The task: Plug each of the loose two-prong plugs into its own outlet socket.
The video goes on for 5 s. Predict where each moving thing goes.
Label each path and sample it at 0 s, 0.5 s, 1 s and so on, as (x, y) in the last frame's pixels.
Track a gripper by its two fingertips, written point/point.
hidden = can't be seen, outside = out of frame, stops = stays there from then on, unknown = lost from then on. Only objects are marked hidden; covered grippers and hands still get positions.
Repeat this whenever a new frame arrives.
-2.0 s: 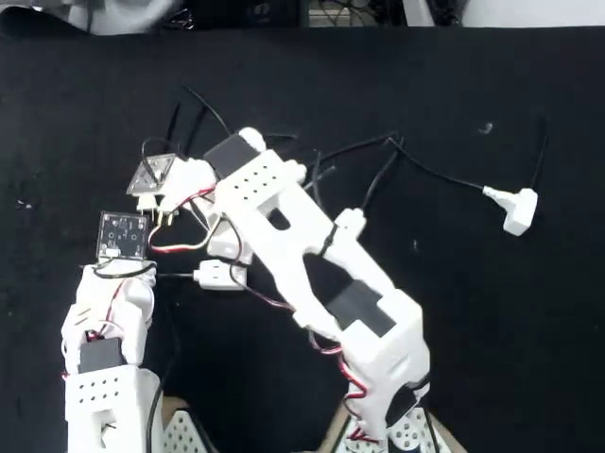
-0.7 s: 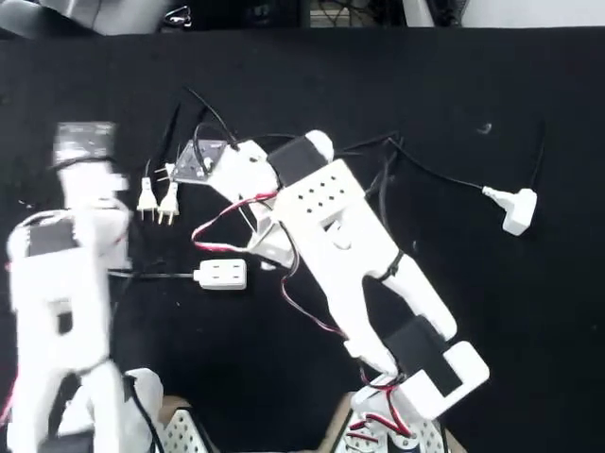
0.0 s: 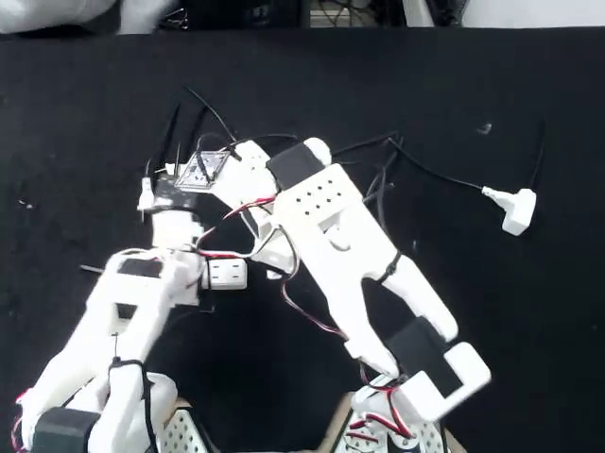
white two-prong plug: (278, 270) (287, 259) (285, 265) hidden hidden hidden hidden hidden hidden (251, 269) hidden
left gripper: (196, 278)/(176, 277) (222, 280)/(207, 276) (174, 276)/(155, 275) (152, 278)/(132, 279) (146, 284)/(127, 286) (140, 290)/(123, 293) stops
right gripper: (271, 275)/(283, 259) (282, 265)/(292, 249) (279, 271)/(290, 255) (270, 272)/(281, 256) (256, 270)/(267, 254) (242, 267)/(253, 251) (247, 267)/(259, 251) (246, 267)/(258, 251) (242, 269)/(253, 253) (242, 275)/(253, 259) (232, 278)/(244, 262)

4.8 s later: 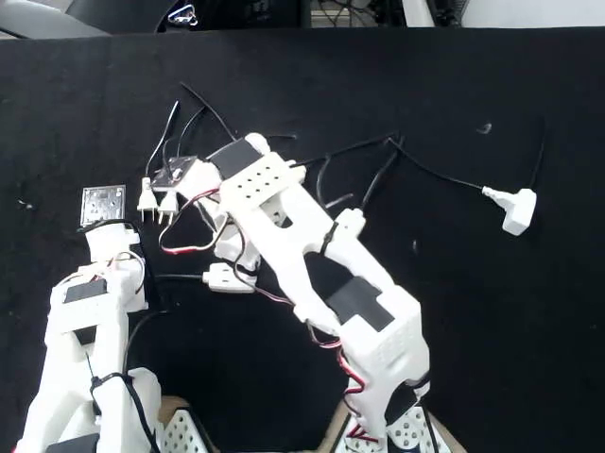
white outlet socket with black cord: (230, 278) (220, 283) stops
right gripper: (237, 277)/(249, 260) (224, 280)/(236, 265) (222, 282)/(234, 266) (219, 283)/(231, 268) (216, 284)/(229, 269) stops

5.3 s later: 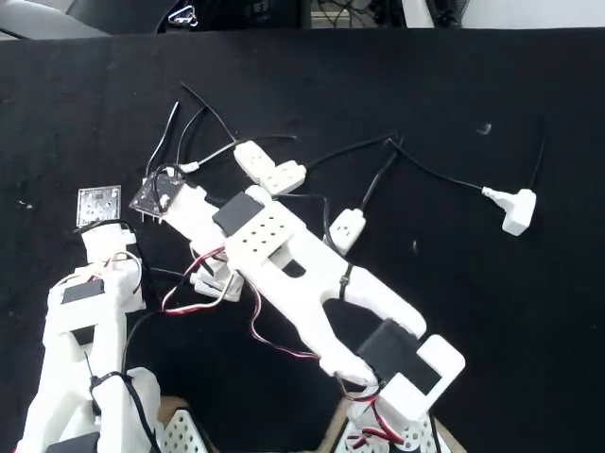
left gripper: (137, 291)/(120, 293) (137, 291)/(120, 293) (137, 291)/(120, 293) (137, 291)/(120, 293) (137, 291)/(120, 293) (137, 291)/(120, 293) (137, 291)/(120, 293) (137, 291)/(120, 293) (138, 286)/(121, 288) (146, 292)/(129, 294) (150, 300)/(133, 300)
right gripper: (215, 287)/(227, 272) (217, 287)/(229, 272) (220, 288)/(232, 272) (222, 288)/(234, 272) (223, 287)/(234, 271) (224, 287)/(235, 271) (223, 286)/(234, 270) (220, 283)/(232, 267) (243, 277)/(254, 261) (284, 304)/(296, 288) (293, 315)/(304, 297)

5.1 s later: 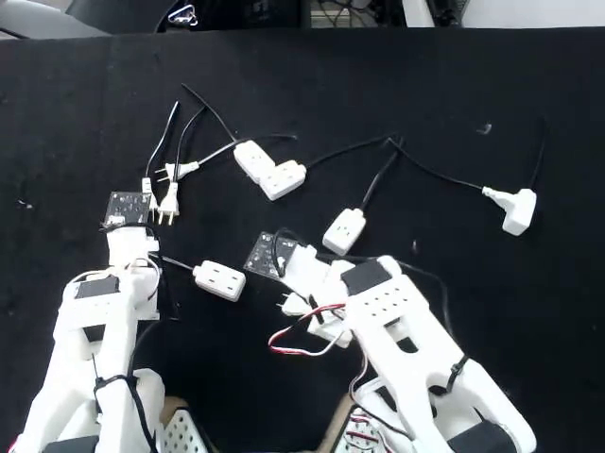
white two-prong plug: (294, 305) (295, 312) (292, 302) (292, 304) (293, 309) (269, 240) (265, 224) (268, 218) (273, 213) (275, 217) (275, 218)
left gripper: (150, 301)/(133, 301) (150, 301)/(133, 301) (150, 301)/(133, 301) (150, 301)/(133, 301) (150, 301)/(133, 301) (153, 248)/(136, 248) (210, 222)/(198, 215) (255, 218)/(249, 201) (267, 226)/(263, 208) (269, 225)/(264, 207) (274, 224)/(269, 207)
right gripper: (293, 315)/(303, 297) (293, 320)/(303, 303) (292, 310)/(302, 293) (290, 312)/(301, 295) (291, 316)/(302, 299) (269, 252)/(281, 235) (264, 237)/(278, 220) (267, 232)/(282, 215) (273, 229)/(288, 213) (275, 232)/(290, 216) (275, 233)/(290, 217)

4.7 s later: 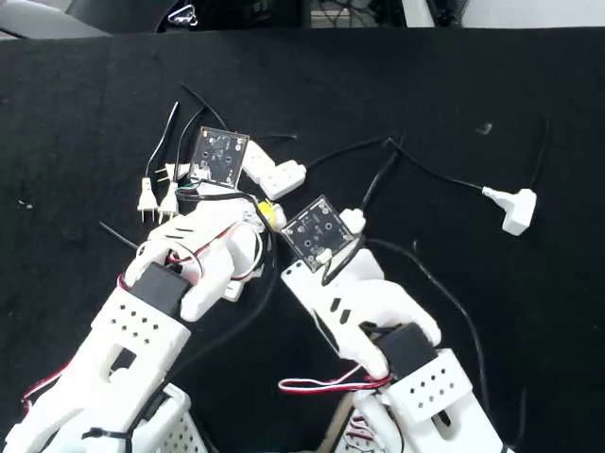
white two-prong plug: (275, 218) (275, 218) (275, 222) (274, 223) (274, 225) (276, 226) (278, 227) (278, 227) (279, 226) (243, 250) hidden
left gripper: (269, 224)/(265, 206) (277, 224)/(272, 208) (269, 227)/(264, 211) (252, 206)/(246, 189) (265, 218)/(259, 202) (267, 221)/(262, 205) (268, 227)/(263, 211) (264, 232)/(260, 217) (173, 248)/(159, 245) (122, 294)/(106, 297) (118, 305)/(102, 308)
right gripper: (275, 233)/(290, 217) (275, 233)/(290, 217) (275, 235)/(290, 219) (275, 236)/(290, 220) (274, 238)/(289, 222) (275, 239)/(291, 222) (277, 239)/(292, 223) (277, 240)/(292, 224) (278, 240)/(293, 224) (240, 261)/(252, 245) (215, 272)/(226, 256)

